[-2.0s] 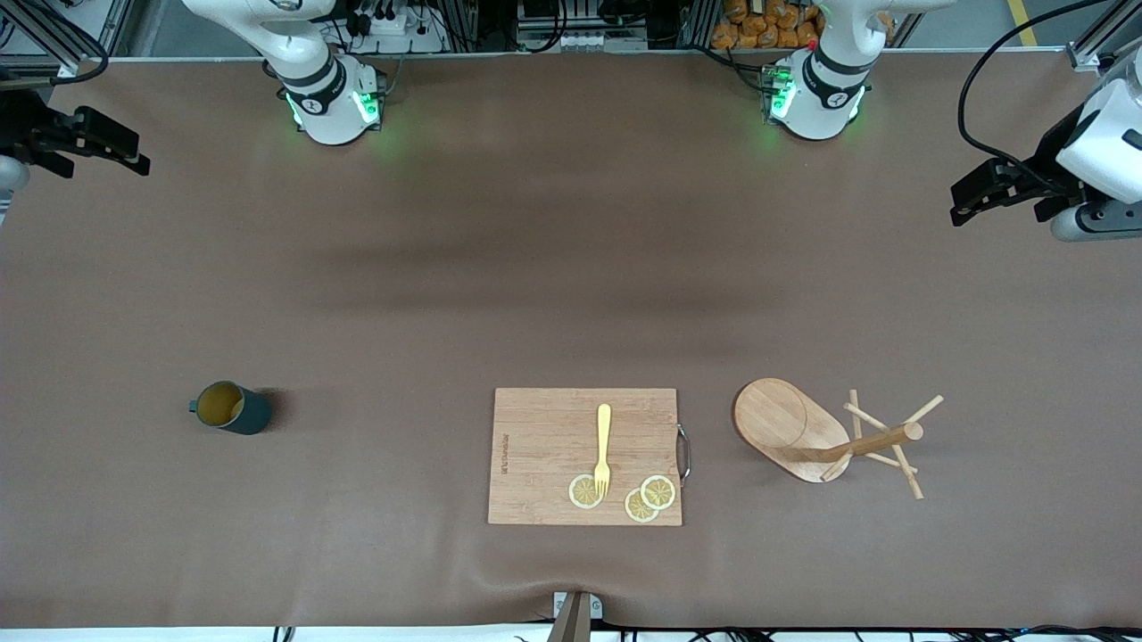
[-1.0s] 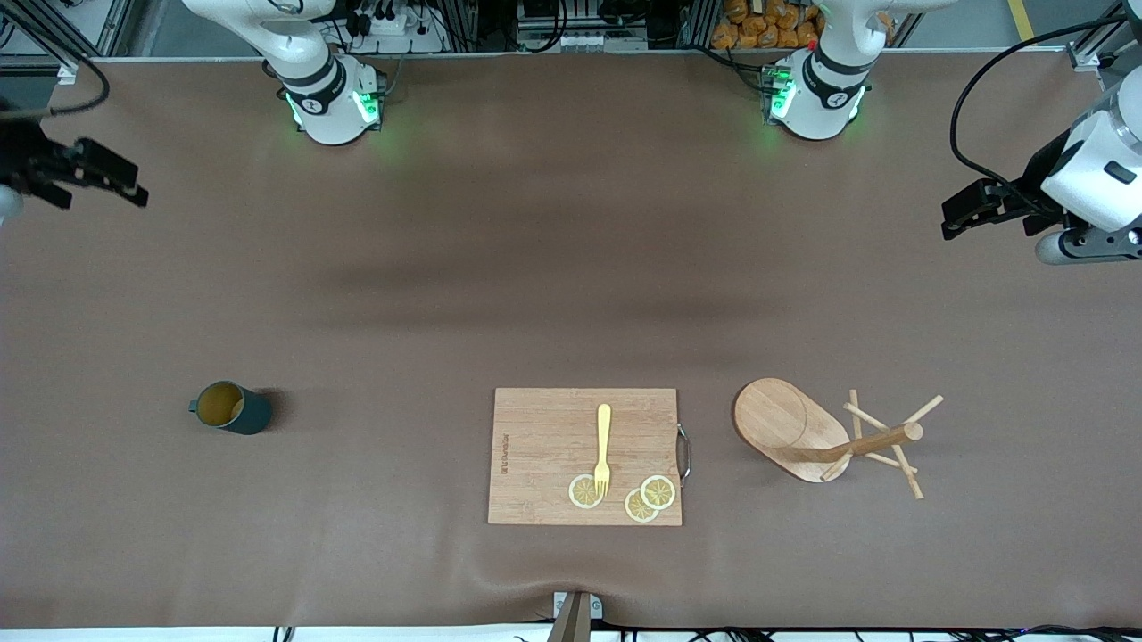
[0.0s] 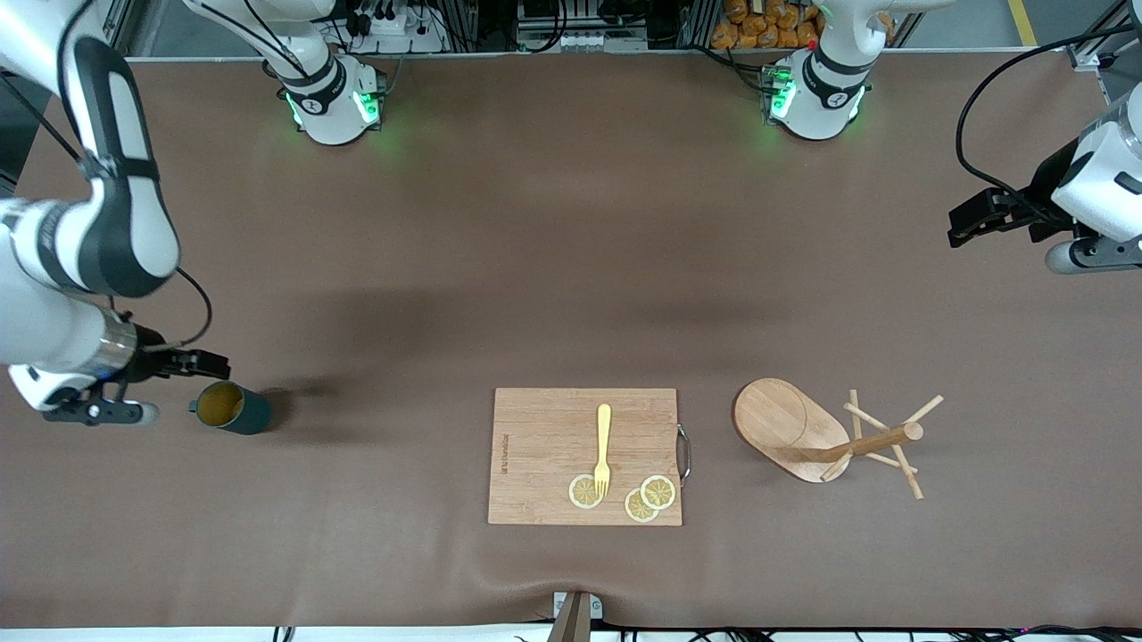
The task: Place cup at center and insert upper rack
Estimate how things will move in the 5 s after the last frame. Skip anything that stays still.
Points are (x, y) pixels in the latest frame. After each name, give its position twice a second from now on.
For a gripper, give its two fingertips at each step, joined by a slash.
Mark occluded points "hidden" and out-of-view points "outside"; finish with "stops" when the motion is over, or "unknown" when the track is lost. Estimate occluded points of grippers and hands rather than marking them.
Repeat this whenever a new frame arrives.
dark teal cup: (232, 408) (232, 408) (232, 408) (233, 410) (249, 412) (317, 385) (435, 340) (511, 308) (567, 282) (577, 273) (578, 269)
robot's left gripper: (953, 242)/(1028, 236) (963, 242)/(1037, 236) (962, 243)/(1036, 236) (952, 252)/(1025, 246) (953, 252)/(1025, 246) (954, 254)/(1026, 248) (950, 258)/(1022, 252) (947, 261)/(1019, 255) (935, 267)/(1005, 262) stops
robot's right gripper: (168, 371)/(222, 373) (206, 398)/(256, 400) (223, 401)/(264, 402) (245, 404)/(249, 404) (257, 405)/(259, 405) (330, 378)/(333, 377) (450, 327)/(453, 327) (531, 285)/(533, 285) (581, 274)/(583, 274) (590, 267)/(592, 267) (596, 267)/(598, 267)

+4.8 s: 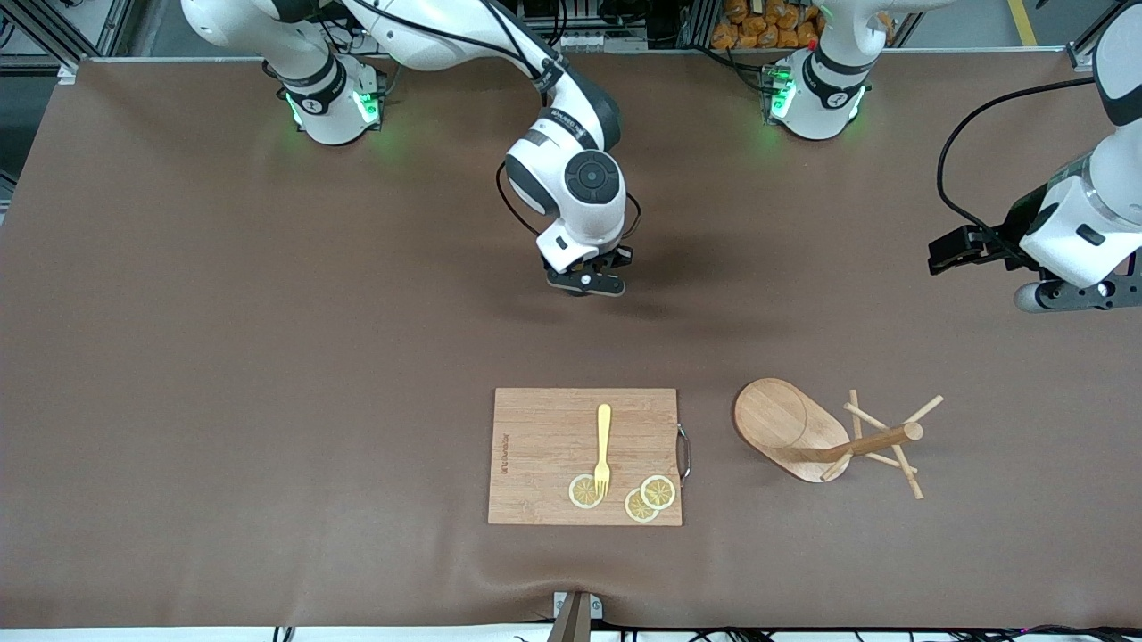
robot's left gripper: (933, 269)/(1003, 264) (937, 269)/(1008, 264) (929, 268)/(1000, 264) (890, 262)/(960, 252) (843, 247)/(910, 231) (770, 231)/(833, 211) (657, 202)/(716, 178) (558, 193)/(608, 166) (499, 192)/(539, 166) (470, 196)/(505, 170) (462, 198)/(493, 173)
robot's right gripper: (594, 266)/(596, 267) (595, 267)/(598, 267) (586, 265)/(610, 270) (570, 265)/(619, 275) (377, 255)/(443, 256) (138, 245)/(214, 238) (10, 242)/(92, 236) (20, 231)/(100, 226) (42, 213)/(114, 210) stops

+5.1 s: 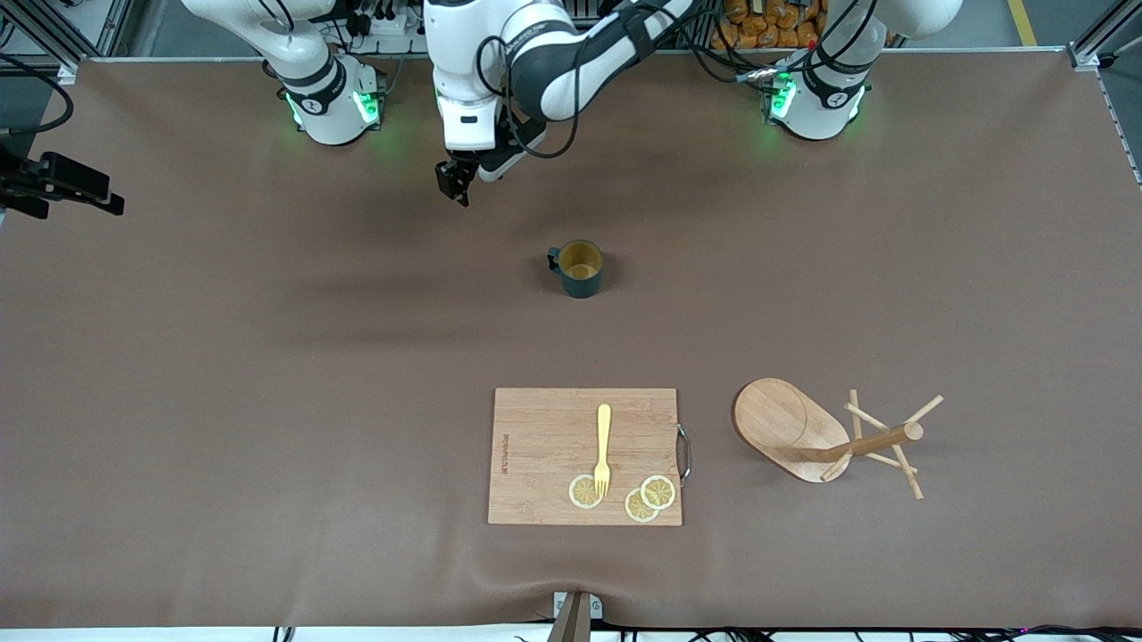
robot's left gripper: (462, 200)/(493, 174) (459, 218)/(488, 194) (464, 222)/(491, 201) (490, 229)/(516, 208) (521, 238)/(545, 214) (533, 257)/(555, 232) (536, 269)/(557, 245) (544, 277)/(561, 256) (546, 275)/(560, 255) (548, 277)/(560, 260) (550, 278)/(557, 266)

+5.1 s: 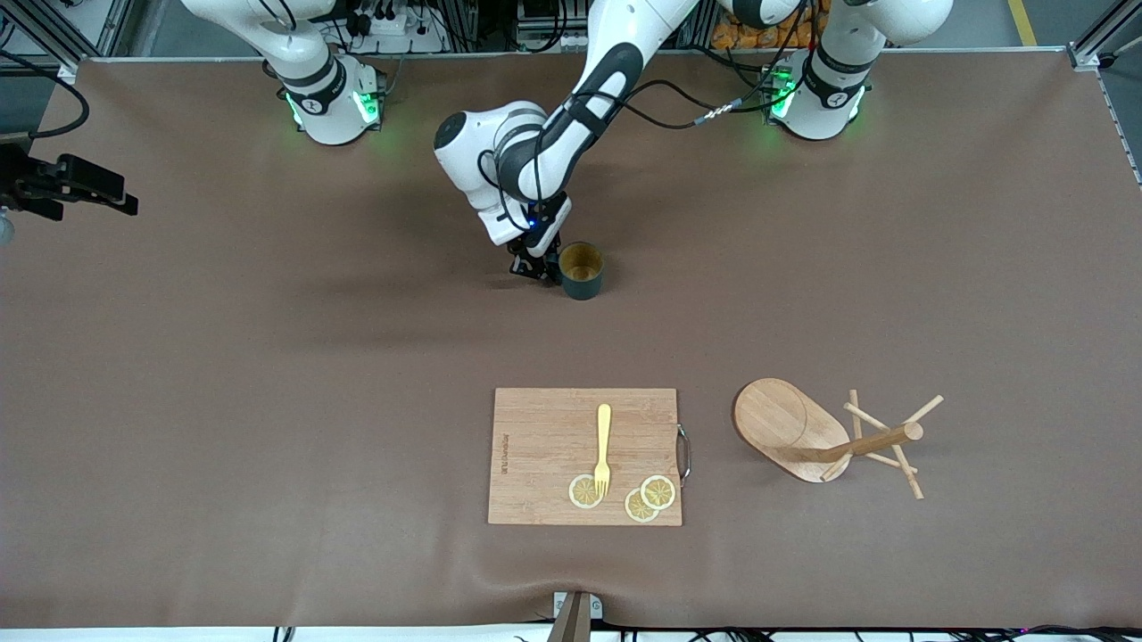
dark teal cup: (578, 271) (576, 271) (571, 273) (569, 275) (569, 280) (581, 296) (606, 315) (637, 335) (680, 350) (726, 364) (766, 377)
robot's left gripper: (550, 278)/(557, 266) (549, 276)/(554, 268) (542, 277)/(547, 270) (535, 280)/(540, 271) (528, 284)/(533, 275) (534, 297)/(539, 287) (558, 309)/(563, 297) (591, 327)/(595, 315) (653, 349)/(657, 335) (692, 361)/(694, 347) (742, 372)/(743, 358)
robot's right gripper: (64, 212)/(133, 207) (67, 213)/(136, 207) (55, 222)/(126, 217) (26, 225)/(103, 224) (36, 223)/(111, 221) (38, 222)/(114, 219) (34, 222)/(110, 218) (34, 221)/(110, 218) (33, 221)/(109, 218) (53, 226)/(127, 221) (62, 227)/(136, 220)

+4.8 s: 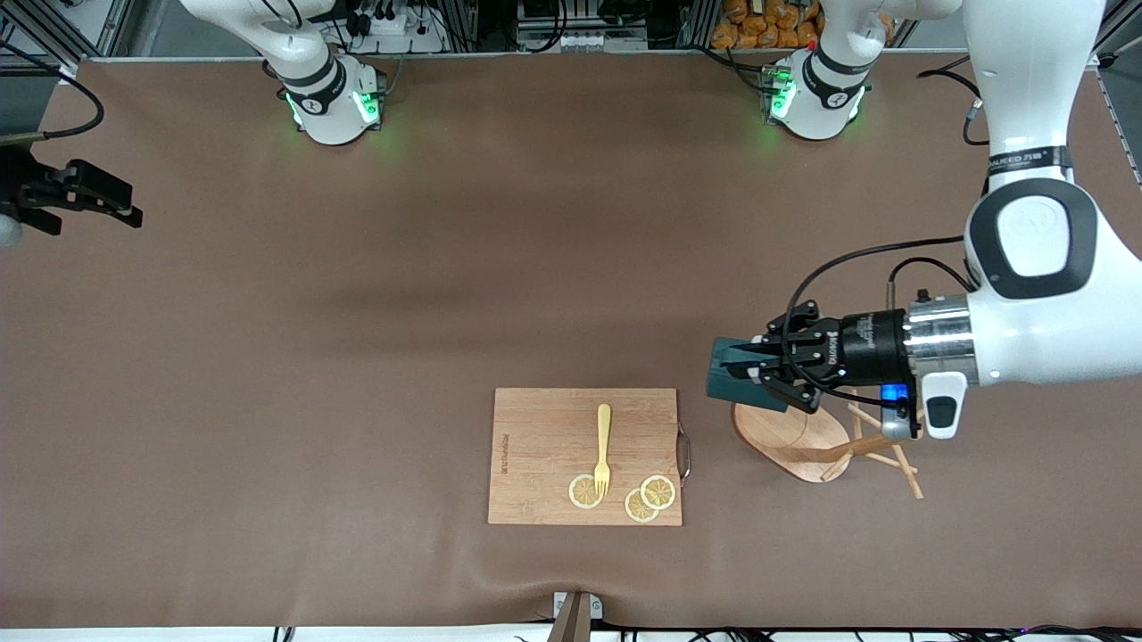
dark teal cup: (753, 374) (793, 381) (812, 387) (814, 389) (818, 393) (829, 401) stops
robot's left gripper: (727, 369)/(729, 355) (777, 373)/(779, 360) (805, 379)/(806, 366) (810, 379)/(810, 366) (820, 386)/(819, 373) (833, 396)/(832, 383) (835, 400)/(833, 387) (847, 403)/(844, 390) stops

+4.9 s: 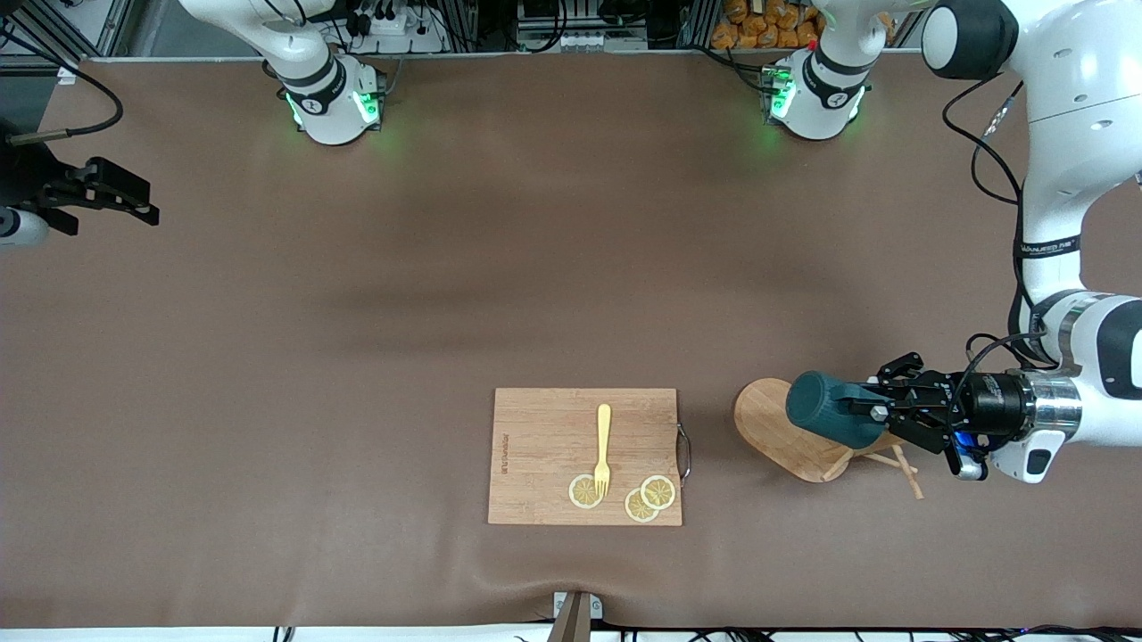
dark teal cup: (833, 408) (834, 408) (836, 409) (841, 413) (843, 416) stops
robot's left gripper: (850, 405)/(847, 392) (849, 404)/(846, 391) (852, 405)/(849, 392) (856, 407)/(852, 394) (856, 409)/(853, 397) (858, 412)/(854, 399) (863, 415)/(858, 402) (864, 419)/(859, 406) (861, 420)/(857, 408) stops

